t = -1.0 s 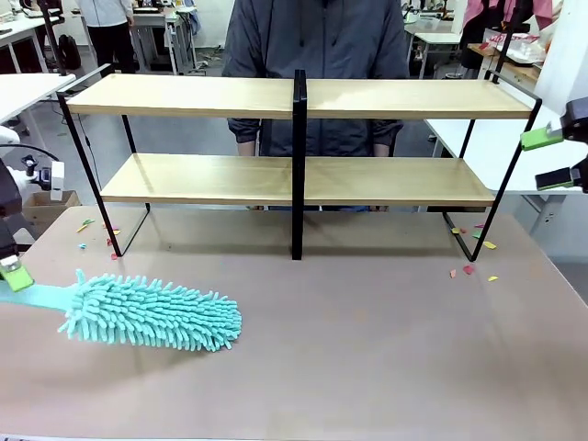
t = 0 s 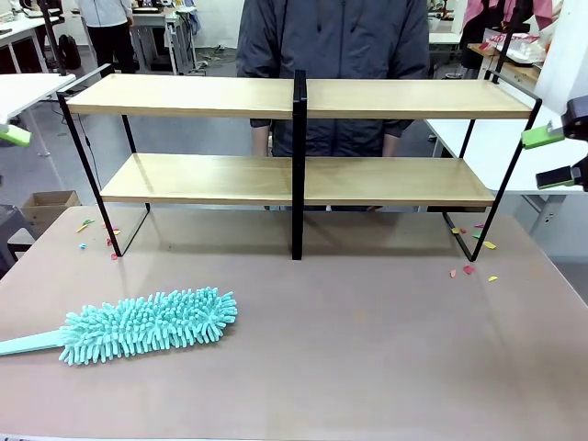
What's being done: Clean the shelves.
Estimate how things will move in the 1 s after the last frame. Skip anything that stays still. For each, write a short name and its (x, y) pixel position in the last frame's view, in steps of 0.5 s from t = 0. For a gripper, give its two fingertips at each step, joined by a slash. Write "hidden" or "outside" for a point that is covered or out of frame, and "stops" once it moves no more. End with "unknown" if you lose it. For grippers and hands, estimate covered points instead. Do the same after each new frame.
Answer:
robot's left gripper: (20, 149)/outside (32, 144)/(8, 185) (29, 144)/(3, 184)

